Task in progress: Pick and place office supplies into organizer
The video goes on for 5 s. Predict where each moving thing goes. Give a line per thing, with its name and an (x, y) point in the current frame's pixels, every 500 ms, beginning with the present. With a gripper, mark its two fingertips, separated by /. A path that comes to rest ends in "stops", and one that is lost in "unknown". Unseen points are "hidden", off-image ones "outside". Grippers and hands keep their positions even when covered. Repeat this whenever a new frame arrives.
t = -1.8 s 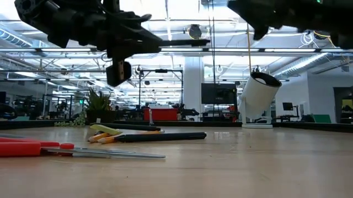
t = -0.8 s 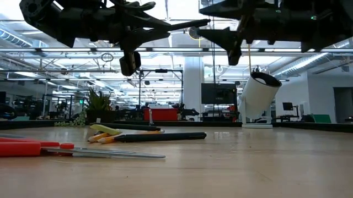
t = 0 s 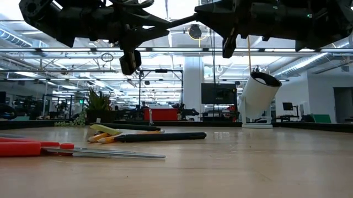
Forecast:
black pen: (178, 23) (184, 21) (240, 1) hidden hidden hidden hidden hidden hidden hidden hidden
robot's left gripper: (171, 31)/(170, 26) (170, 31)/(169, 20) (169, 32)/(167, 11) (174, 41)/(174, 23) (173, 48)/(176, 32) (171, 48)/(174, 32) (171, 48)/(174, 32) (171, 49)/(174, 33) (171, 50)/(175, 35) (172, 47)/(175, 34) (174, 36)/(175, 22)
robot's right gripper: (197, 12)/(197, 14) (208, 5)/(207, 8) outside outside outside outside outside outside outside outside (204, 45)/(199, 47)

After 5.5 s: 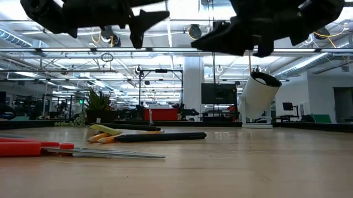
black pen: (126, 127) (126, 127) (126, 127) (126, 127) (126, 127) (126, 127) (126, 127) (126, 127) (128, 123) (149, 82) (154, 44)
robot's left gripper: (172, 13)/outside outside outside outside outside outside outside outside outside outside (114, 3)/outside
robot's right gripper: (199, 43)/(195, 42) (199, 12)/(196, 21) (206, 29)/(204, 40) (183, 69)/(185, 76) (148, 105)/(151, 108) (148, 115)/(151, 115) (139, 110)/(142, 111) (144, 127)/(147, 128) (150, 126)/(151, 126) (168, 80)/(168, 80) (180, 45)/(179, 45)

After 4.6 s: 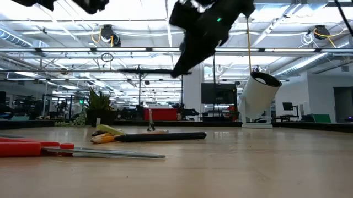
black pen: (154, 71) (154, 37) (152, 17) (147, 9) (144, 9) (143, 9) (152, 6) (160, 2) hidden hidden hidden
robot's left gripper: outside (120, 7)/outside (121, 17)/(129, 1) (122, 7)/outside (119, 4)/outside outside outside (135, 3)/(135, 2) outside outside outside
robot's right gripper: (176, 73)/(176, 73) (177, 43)/(177, 43) (174, 20)/(173, 21) (163, 18)/(163, 18) (162, 19)/(161, 19) (161, 18)/(161, 18) (156, 5)/(156, 7) outside outside outside outside/(192, 5)

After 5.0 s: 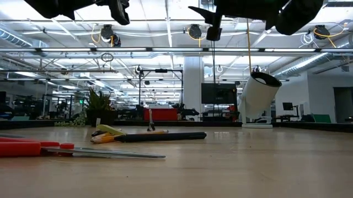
robot's left gripper: outside outside outside outside outside outside outside (155, 11)/outside stops
robot's right gripper: outside/(192, 5) outside outside outside outside outside outside outside outside outside outside

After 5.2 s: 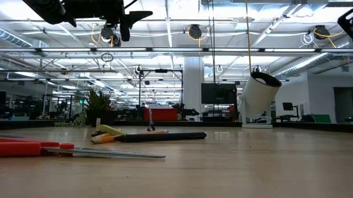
robot's left gripper: (154, 12)/outside (155, 1)/outside (155, 4)/outside (148, 54)/(154, 37) (136, 92)/(148, 78) (147, 99)/(161, 88) (141, 109)/(156, 101) (144, 114)/(159, 105) (147, 112)/(155, 107) (149, 121)/(159, 115) (150, 119)/(156, 116)
robot's right gripper: outside outside outside (297, 13)/(292, 25) (299, 15)/(295, 27) (300, 16)/(295, 28) (301, 14)/(296, 26) (297, 16)/(293, 28) stops

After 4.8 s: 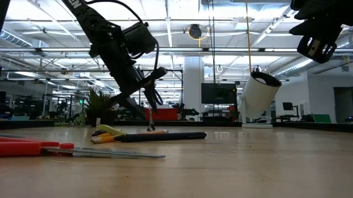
black binder clip: (151, 122) (154, 122) (177, 102) (209, 55) (228, 16) (232, 7) stops
robot's left gripper: (149, 121)/(158, 115) (153, 118)/(154, 117) (176, 100)/(176, 99) (200, 61)/(201, 61) (220, 13)/(221, 12) (223, 5)/(223, 4) stops
robot's right gripper: (297, 17)/(293, 29) (291, 20)/(288, 31) (288, 20)/(285, 31) outside/(266, 9) outside/(265, 9) outside/(276, 1) outside/(250, 23) outside/(240, 23) outside/(231, 18) outside/(227, 11) outside/(228, 8)

